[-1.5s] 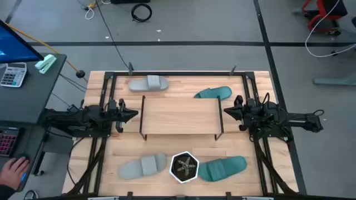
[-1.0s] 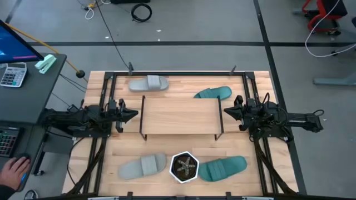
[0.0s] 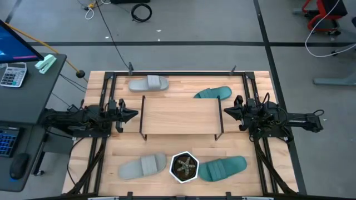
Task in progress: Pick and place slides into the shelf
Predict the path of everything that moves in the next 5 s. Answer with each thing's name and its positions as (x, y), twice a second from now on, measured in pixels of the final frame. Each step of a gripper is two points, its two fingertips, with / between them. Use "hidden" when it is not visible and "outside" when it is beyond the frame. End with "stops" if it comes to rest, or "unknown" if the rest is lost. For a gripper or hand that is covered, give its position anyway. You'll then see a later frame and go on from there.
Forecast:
robot's left gripper: (138, 112)/(138, 113) (138, 112)/(138, 113) (138, 112)/(138, 113) (138, 112)/(138, 113) (138, 112)/(138, 113) (138, 112)/(138, 113) (138, 112)/(138, 113) (138, 112)/(138, 113) (135, 109)/(135, 110) (132, 105)/(131, 105) (129, 100)/(128, 101)

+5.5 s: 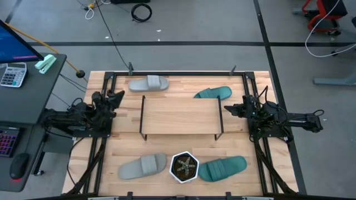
robot's left gripper: (125, 91)/(125, 92) (129, 92)/(129, 93) (125, 88)/(126, 88) (138, 88)/(139, 89) (145, 77)/(146, 79) (147, 69)/(148, 70) (150, 63)/(151, 64) (156, 65)/(157, 66) (154, 69)/(155, 70) (155, 73)/(157, 74) (148, 67)/(150, 69)
robot's right gripper: (224, 107)/(224, 107) (224, 107)/(224, 107) (224, 107)/(224, 107) (231, 101)/(231, 101) (233, 96)/(232, 96) (231, 95)/(231, 94) (229, 96)/(229, 95) (228, 94)/(228, 94) (228, 91)/(228, 91) stops

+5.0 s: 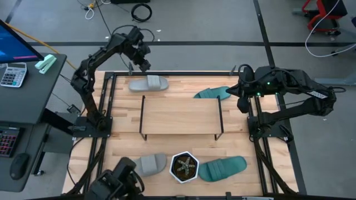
grey slide sandal: (149, 84) (149, 84) (149, 84) (149, 84) (149, 84) (149, 83) (150, 82) (149, 79) (147, 66) (150, 59) (158, 64)
robot's left gripper: (148, 67)/(150, 69) (145, 71)/(147, 74) (143, 70)/(146, 74) (146, 76)/(149, 80) (146, 79)/(151, 82) (151, 81)/(155, 82) (155, 80)/(155, 80) (155, 78)/(155, 78) (151, 64)/(151, 64) (153, 58)/(153, 58) (159, 66)/(159, 66)

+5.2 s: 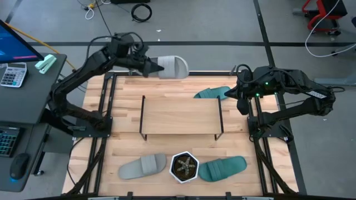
grey slide sandal: (161, 67) (161, 75) (164, 86) (168, 96) (165, 97) (163, 98) (165, 102) (166, 106) (165, 108) stops
robot's left gripper: (164, 69)/(165, 69) (162, 77)/(163, 77) (156, 86)/(157, 86) (170, 96)/(170, 96) (167, 93)/(167, 92) (164, 92)/(164, 92) (164, 95)/(165, 94) (168, 99)/(169, 99) (168, 103)/(169, 103) stops
robot's right gripper: (224, 95)/(224, 94) (223, 94)/(223, 94) (224, 97)/(224, 96) (224, 99)/(224, 99) (222, 105)/(221, 104) (217, 106)/(217, 105) (215, 106)/(215, 106) (214, 106)/(214, 105) (214, 106)/(214, 105) (214, 107)/(214, 106) (196, 103)/(196, 97)

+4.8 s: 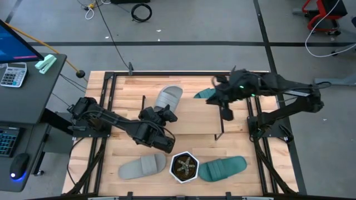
grey slide sandal: (165, 108) (166, 109) (165, 108) (165, 108) (164, 108) (162, 108) (162, 96) (163, 96) (157, 92) (159, 98) (160, 103)
robot's left gripper: (168, 105)/(169, 105) (169, 107)/(169, 107) (168, 105)/(168, 105) (168, 105)/(168, 105) (167, 106)/(168, 105) (166, 111)/(167, 111) (166, 117)/(167, 117) (159, 117)/(161, 118) (150, 112)/(152, 114) (141, 108)/(143, 110) (140, 109)/(141, 111)
robot's right gripper: (205, 104)/(205, 102) (190, 95)/(190, 87) (180, 94)/(180, 88) (175, 97)/(174, 92) (173, 96)/(172, 95) (173, 95)/(173, 94) (175, 84)/(174, 83) (174, 83)/(174, 82) (167, 77)/(167, 76) (168, 85)/(168, 84) (168, 88)/(168, 88)

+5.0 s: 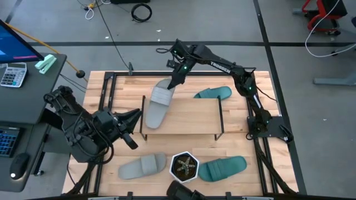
robot's right gripper: (168, 88)/(168, 88) (166, 88)/(166, 88) (165, 90)/(166, 89) (164, 91)/(165, 88) (164, 91)/(164, 86) (164, 93)/(164, 87) (164, 91)/(164, 86) (165, 89)/(165, 83) (171, 85)/(172, 80) (173, 85)/(173, 84) (174, 87)/(174, 87)

